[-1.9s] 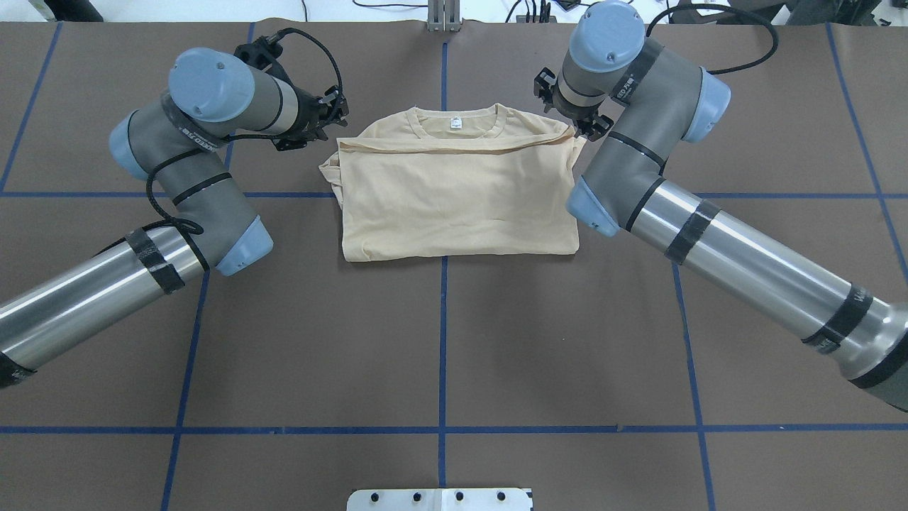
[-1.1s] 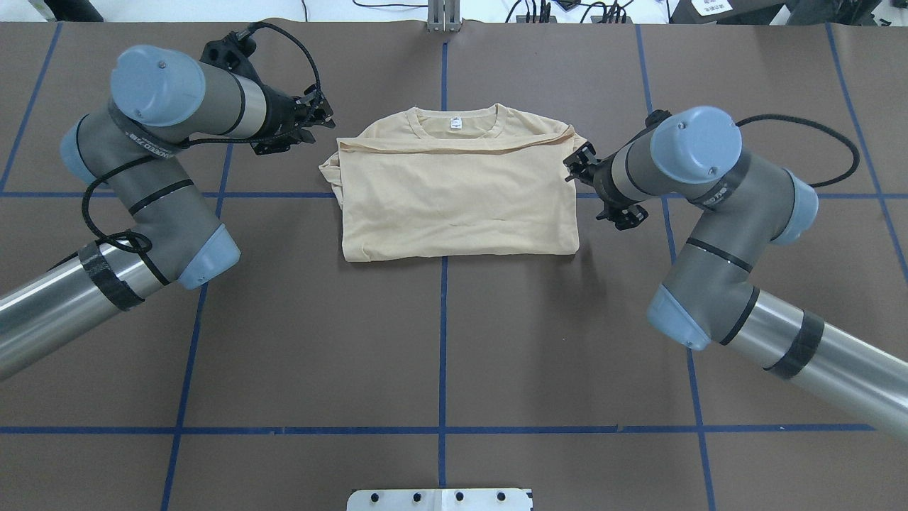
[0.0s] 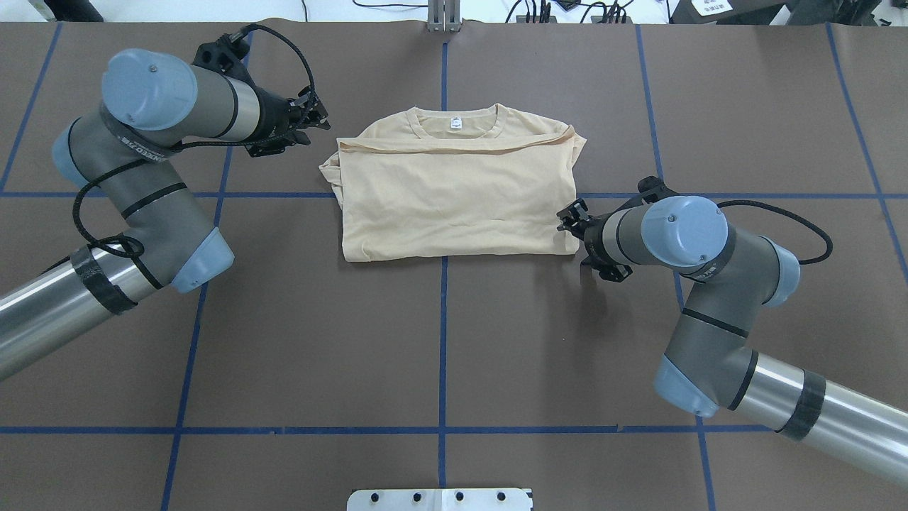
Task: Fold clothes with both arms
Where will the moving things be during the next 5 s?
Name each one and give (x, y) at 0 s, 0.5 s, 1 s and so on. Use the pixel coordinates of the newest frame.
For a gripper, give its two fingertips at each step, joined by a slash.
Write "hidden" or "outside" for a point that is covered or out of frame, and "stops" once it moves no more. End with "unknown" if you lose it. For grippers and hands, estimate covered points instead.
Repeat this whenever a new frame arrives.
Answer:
cream T-shirt: (457, 186) (457, 188) (469, 216) (500, 288) (508, 334) (508, 334) (508, 334) (508, 334) (503, 331) (494, 326) (471, 306)
robot's left gripper: (308, 139)/(327, 125) (310, 140)/(328, 126) (312, 139)/(330, 124) (318, 156)/(337, 141) (326, 213)/(346, 196) (338, 274)/(359, 258) (349, 305)/(371, 291) (355, 305)/(376, 292) (358, 298)/(376, 288) (360, 280)/(360, 280) (354, 197)/(355, 197)
robot's right gripper: (563, 229)/(584, 259) (566, 246)/(571, 253) (574, 272)/(574, 274) (558, 403)/(559, 405) (539, 432)/(567, 466) (562, 318)/(602, 376) (570, 264)/(610, 318) stops

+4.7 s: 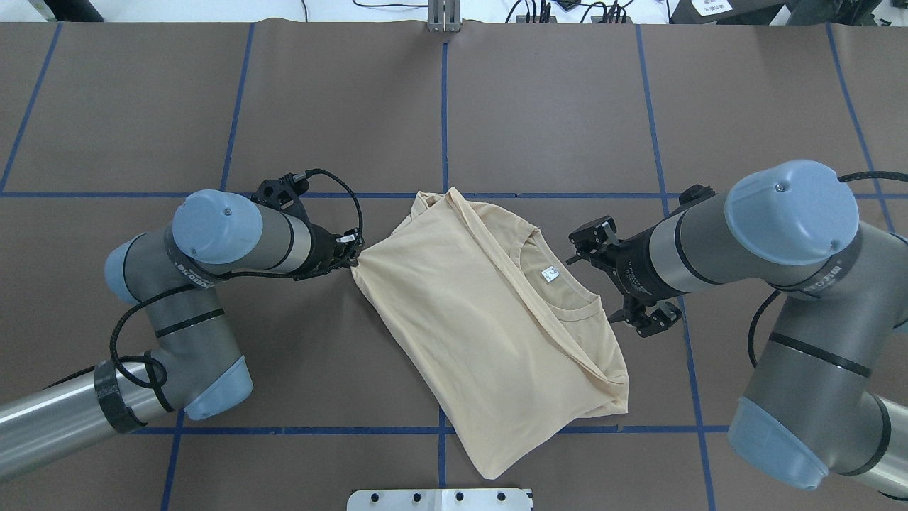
cream T-shirt: (491, 325) (462, 298) (436, 273) stops
robot's left gripper: (353, 260)/(354, 260) (359, 168)/(360, 168) (361, 134)/(371, 130) (318, 150)/(339, 140) (307, 155)/(327, 145) stops
robot's right gripper: (572, 263)/(610, 315) (562, 256)/(600, 308) (518, 254)/(556, 304) (474, 303)/(521, 341) (474, 372)/(523, 372) (494, 394)/(529, 377) (491, 392)/(518, 376) (487, 387)/(511, 373) (491, 386)/(511, 374) (503, 380)/(503, 380) (522, 387)/(523, 387)

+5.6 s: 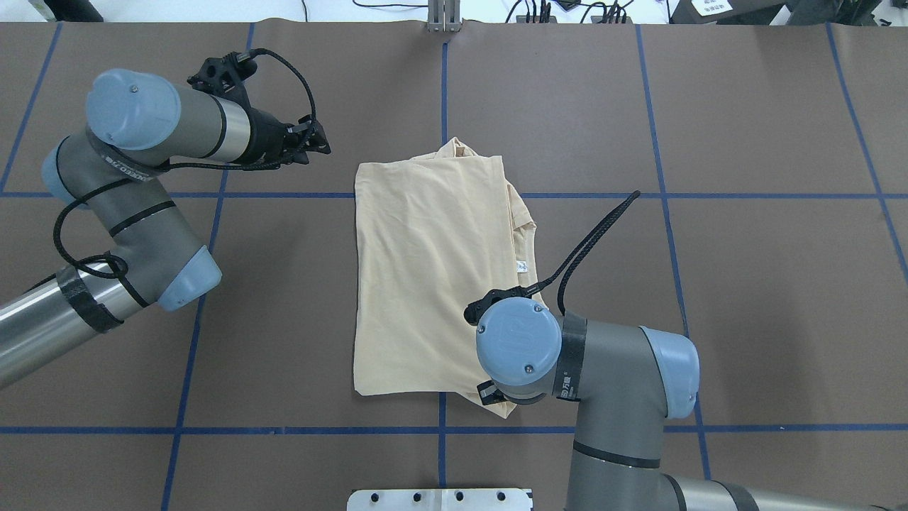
robot's right gripper: (525, 390)/(526, 390) (513, 379)/(542, 373) (491, 355)/(526, 378) (501, 345)/(524, 375) (502, 356)/(523, 387) (506, 358)/(525, 386) (511, 363)/(523, 380) (515, 368)/(516, 369) (516, 366)/(517, 368) (508, 356)/(529, 384) (511, 362)/(530, 387)

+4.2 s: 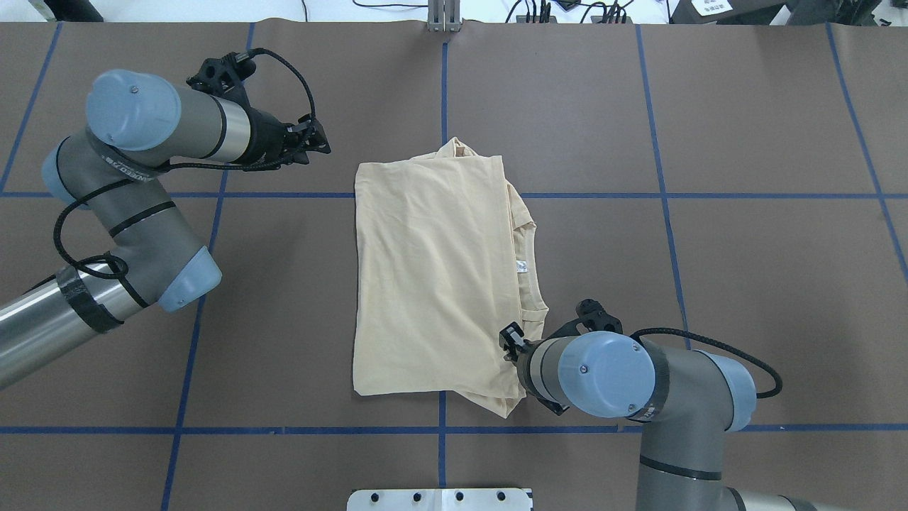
robot's left gripper: (308, 158)/(328, 148) (307, 158)/(327, 148) (307, 158)/(328, 148) (309, 159)/(329, 149) (318, 227)/(338, 210) (336, 344)/(370, 307) (344, 386)/(376, 353) (348, 393)/(377, 365) (352, 391)/(374, 369) (364, 383)/(366, 381) (372, 396)/(373, 395)

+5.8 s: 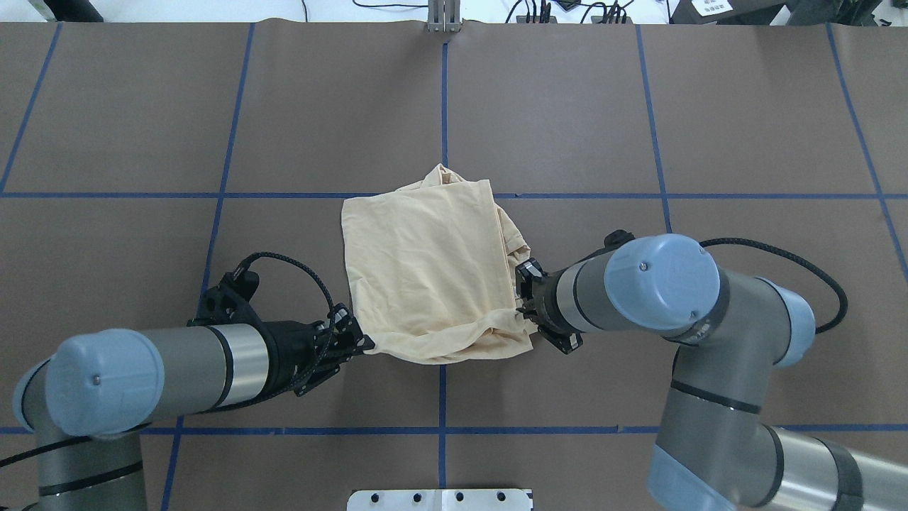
cream T-shirt: (436, 270) (437, 259) (436, 251) (433, 245) (432, 237) (432, 229) (431, 222) stops
robot's left gripper: (369, 344)/(370, 343) (363, 270)/(364, 269) (353, 236)/(354, 235) (348, 208)/(349, 207) (347, 200)/(348, 200) (347, 193)/(347, 193) (333, 169)/(343, 158) (330, 151)/(340, 138) (326, 147)/(335, 136) (315, 139)/(323, 129) (309, 143)/(317, 133)
robot's right gripper: (523, 312)/(524, 314) (511, 255)/(513, 258) (500, 231)/(501, 233) (496, 205)/(498, 207) (493, 199)/(494, 201) (490, 185)/(492, 187) (480, 146)/(494, 162) (470, 113)/(504, 151) (462, 176)/(488, 203) (467, 203)/(467, 203) (465, 157)/(465, 157)

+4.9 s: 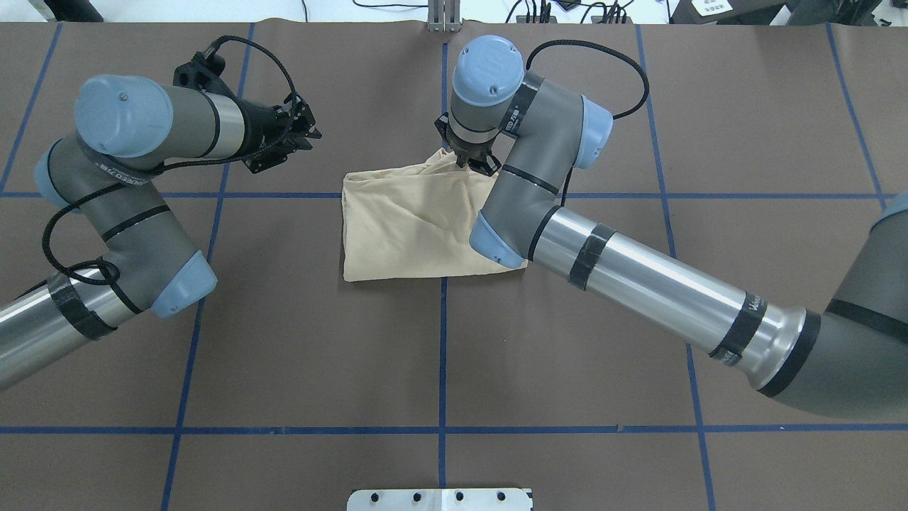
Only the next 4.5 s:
robot's left gripper: (309, 143)/(318, 133) (298, 141)/(307, 131) (255, 140)/(266, 134) (148, 125)/(148, 125) outside outside outside outside outside outside
robot's right gripper: (463, 163)/(463, 163) (487, 113)/(487, 113) (586, 109)/(586, 109) (733, 118)/(733, 118) (885, 162)/(895, 163) outside outside outside outside outside

